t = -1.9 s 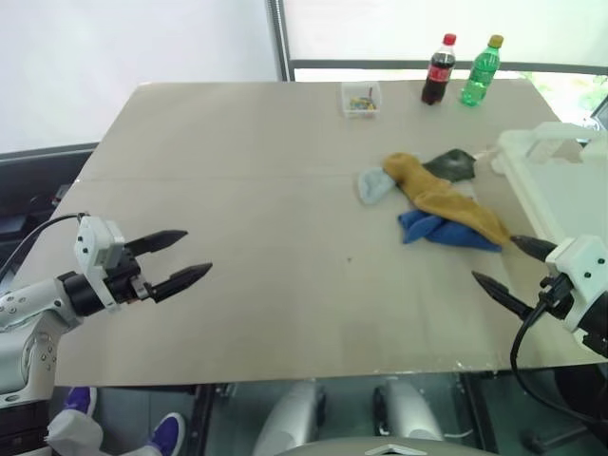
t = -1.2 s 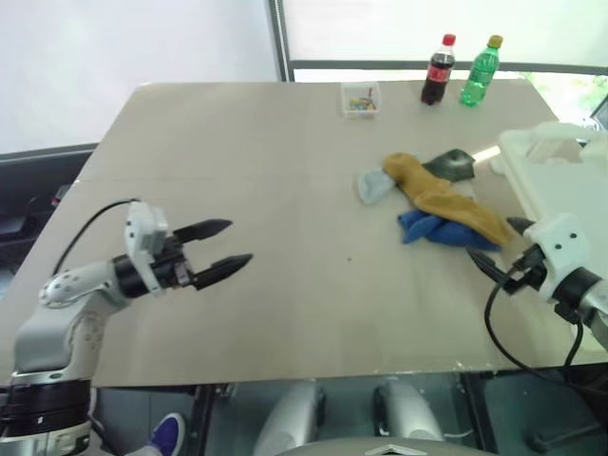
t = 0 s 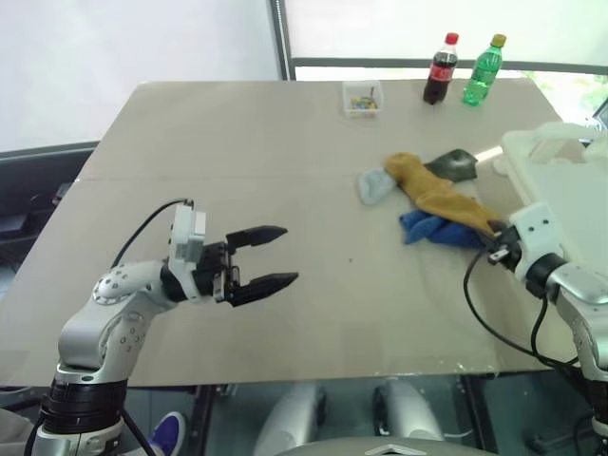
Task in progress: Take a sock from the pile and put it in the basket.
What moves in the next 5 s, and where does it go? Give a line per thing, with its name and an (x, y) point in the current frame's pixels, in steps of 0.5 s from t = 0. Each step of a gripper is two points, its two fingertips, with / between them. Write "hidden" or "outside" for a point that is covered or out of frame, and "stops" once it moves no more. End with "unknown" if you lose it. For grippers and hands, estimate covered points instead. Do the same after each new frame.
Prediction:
mustard yellow sock: (462, 213) (462, 213) (462, 213) (451, 211) (384, 245) (357, 292) (351, 302) (351, 301) (350, 301) (359, 297) (364, 294)
left gripper: (288, 230)/(299, 275) (287, 232)/(298, 275) (286, 233)/(297, 276) (286, 233)/(297, 276) (285, 232)/(297, 276) (280, 241)/(291, 282) (287, 248)/(300, 289) (306, 250)/(318, 293) (316, 263)/(323, 309) (328, 258)/(334, 303) (324, 246)/(335, 288)
right gripper: (488, 222)/(476, 232) (491, 229)/(479, 239) (485, 233)/(482, 236) (457, 225)/(454, 228) (397, 245)/(393, 250) (387, 293)/(385, 297) (384, 309)/(382, 315) (398, 282)/(389, 318) (385, 276)/(380, 295) (389, 284)/(387, 289) (402, 261)/(398, 266)

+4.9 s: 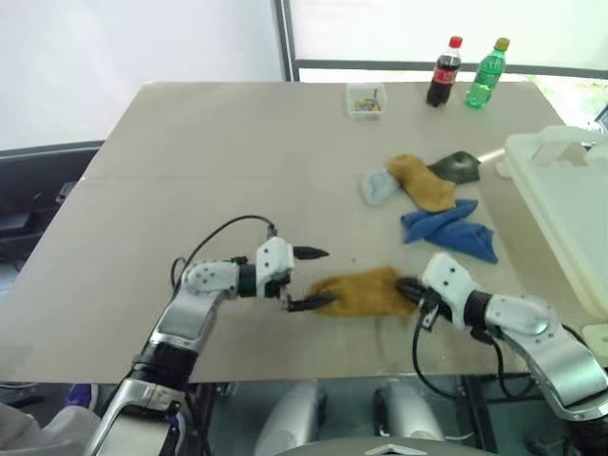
mustard yellow sock: (422, 182) (418, 180) (408, 177) (406, 177) (384, 184) (360, 196) (360, 214) (360, 233) (359, 247) stops
left gripper: (330, 254)/(338, 297) (301, 214)/(320, 251) (287, 221)/(310, 256) (279, 227)/(302, 261) (273, 226)/(297, 260) (272, 223)/(296, 255) (276, 226)/(300, 255) (280, 228)/(303, 254) (283, 231)/(305, 255) (295, 237)/(316, 261) (312, 246)/(320, 255)
right gripper: (398, 281)/(395, 286) (418, 178)/(411, 186) (403, 172)/(391, 186) (399, 179)/(392, 187) (380, 187)/(376, 191) (364, 200)/(360, 205) (368, 211)/(362, 223) (372, 221)/(364, 240) (371, 235)/(363, 259) (390, 221)/(378, 239) (389, 228)/(382, 237)

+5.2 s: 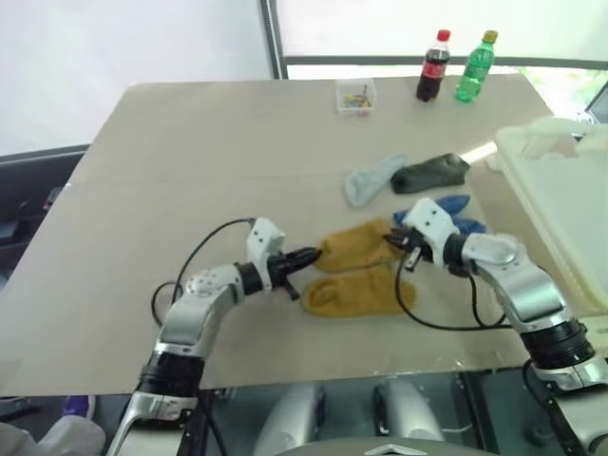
mustard yellow sock: (360, 294) (360, 294) (360, 294) (360, 294) (360, 294) (360, 294) (360, 294) (360, 294) (360, 294) (361, 291) (376, 288)
mustard yellow sock: (360, 245) (361, 250) (361, 286) (359, 292) (361, 298) (363, 298) (361, 292) (361, 291) (361, 291) (361, 289) (375, 286)
left gripper: (319, 250)/(322, 253) (318, 256)/(322, 258) (309, 284)/(312, 287) (305, 286)/(308, 289) (295, 272)/(308, 297) (310, 264)/(325, 291) (301, 263)/(307, 283) (298, 272)/(306, 294) (295, 288)/(303, 309) (321, 294)/(328, 310) (347, 274)/(351, 299)
right gripper: (389, 231)/(383, 237) (387, 231)/(374, 240) (399, 272)/(390, 279) (395, 282)/(388, 291) (407, 257)/(390, 302) (394, 263)/(385, 302) (395, 268)/(391, 279) (389, 280)/(386, 287) (385, 288)/(382, 292) stops

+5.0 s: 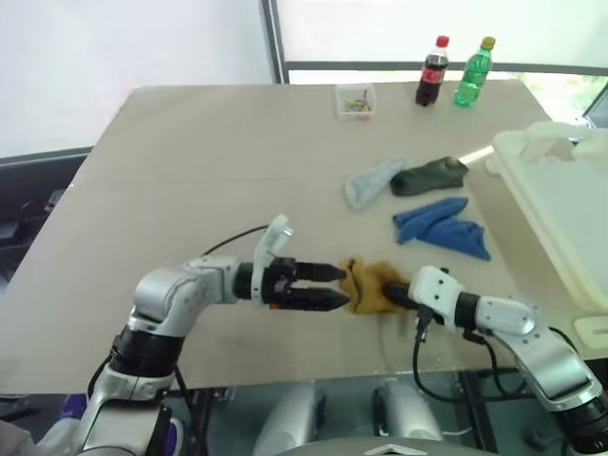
mustard yellow sock: (376, 288) (380, 288) (386, 288) (386, 288) (386, 288) (386, 288) (389, 289) (445, 254) (583, 167) (581, 173) (579, 179)
mustard yellow sock: (375, 286) (380, 286) (386, 286) (386, 286) (386, 286) (386, 286) (389, 287) (445, 252) (583, 165) (581, 171) (579, 177)
left gripper: (347, 274)/(351, 299) (370, 276)/(376, 299) (400, 277)/(409, 298) (395, 259)/(400, 280) (338, 254)/(340, 289) (312, 250)/(316, 292) (308, 251)/(312, 294) (309, 248)/(315, 292) (313, 242)/(322, 284) (314, 226)/(324, 267) (314, 209)/(327, 251)
right gripper: (385, 287)/(382, 291) (389, 288)/(386, 292) (393, 289)/(391, 294) (385, 278)/(383, 283) (383, 273)/(378, 285) (399, 250)/(382, 287) (402, 269)/(385, 295) (452, 250)/(441, 257) (589, 167)/(585, 172) (585, 181)/(581, 186) (581, 195)/(577, 200)

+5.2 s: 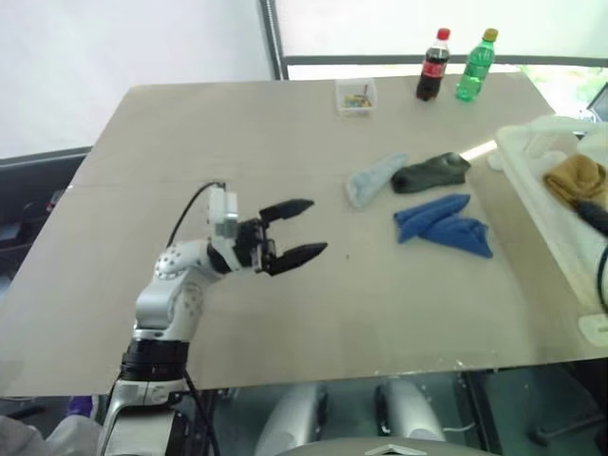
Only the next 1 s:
left gripper: (314, 202)/(328, 244) (281, 211)/(297, 250) (237, 228)/(258, 263)
right gripper: (579, 200)/(576, 205) (539, 228)/(505, 252) (486, 265)/(460, 305)

